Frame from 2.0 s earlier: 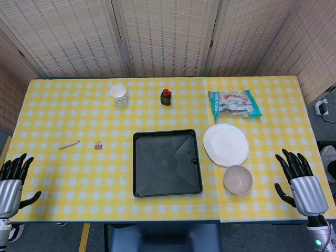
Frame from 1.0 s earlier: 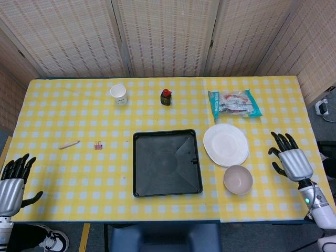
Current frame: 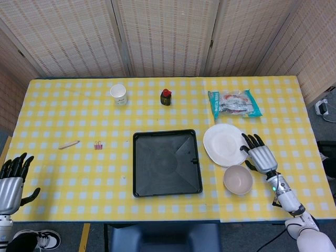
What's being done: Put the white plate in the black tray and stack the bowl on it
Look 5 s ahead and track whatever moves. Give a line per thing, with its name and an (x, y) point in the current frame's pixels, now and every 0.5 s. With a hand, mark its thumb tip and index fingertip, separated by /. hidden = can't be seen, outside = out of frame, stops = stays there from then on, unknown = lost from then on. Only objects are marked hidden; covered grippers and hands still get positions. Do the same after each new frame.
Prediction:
white plate: (226, 145) (226, 145) (225, 143) (223, 139) (212, 139) (186, 141) (167, 147) (163, 151) (165, 160) (168, 163) (168, 163)
left robot hand: (39, 188)/(33, 156) (38, 188)/(32, 156) (39, 188)/(34, 156) (39, 188)/(33, 156) (37, 188)/(31, 156) (33, 188)/(25, 156) (31, 188)/(21, 156) (31, 188)/(22, 155) (28, 186)/(17, 154) (26, 185)/(14, 154) (28, 186)/(17, 154)
right robot hand: (246, 161)/(241, 150) (242, 161)/(237, 150) (238, 158)/(236, 153) (236, 149)/(235, 145) (225, 145)/(223, 142) (199, 145)/(197, 142) (178, 151)/(174, 147) (173, 157)/(168, 154) (176, 167)/(164, 157) (186, 181)/(166, 157) (205, 176)/(193, 149)

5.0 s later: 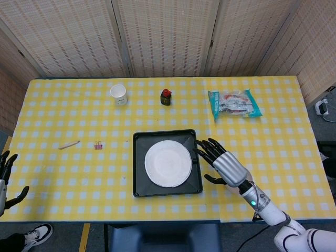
beige bowl: (238, 180) (238, 180) (238, 180) (234, 174) (230, 172) (211, 163) (180, 158) (169, 158) stops
left robot hand: (28, 186)/(17, 154) (35, 188)/(26, 156) (37, 187)/(30, 157) (31, 184)/(28, 157) (29, 184)/(27, 156) (34, 185)/(31, 158) (33, 186)/(29, 158) (33, 187)/(29, 159) (35, 188)/(32, 160) stops
right robot hand: (205, 176)/(193, 149) (240, 197)/(232, 181) (246, 197)/(242, 187) (241, 189)/(239, 183) (237, 187)/(235, 183) (220, 178)/(218, 174) (191, 170)/(188, 166) (180, 169)/(177, 166) (179, 169)/(175, 166) (183, 167)/(167, 153) (224, 166)/(213, 145)

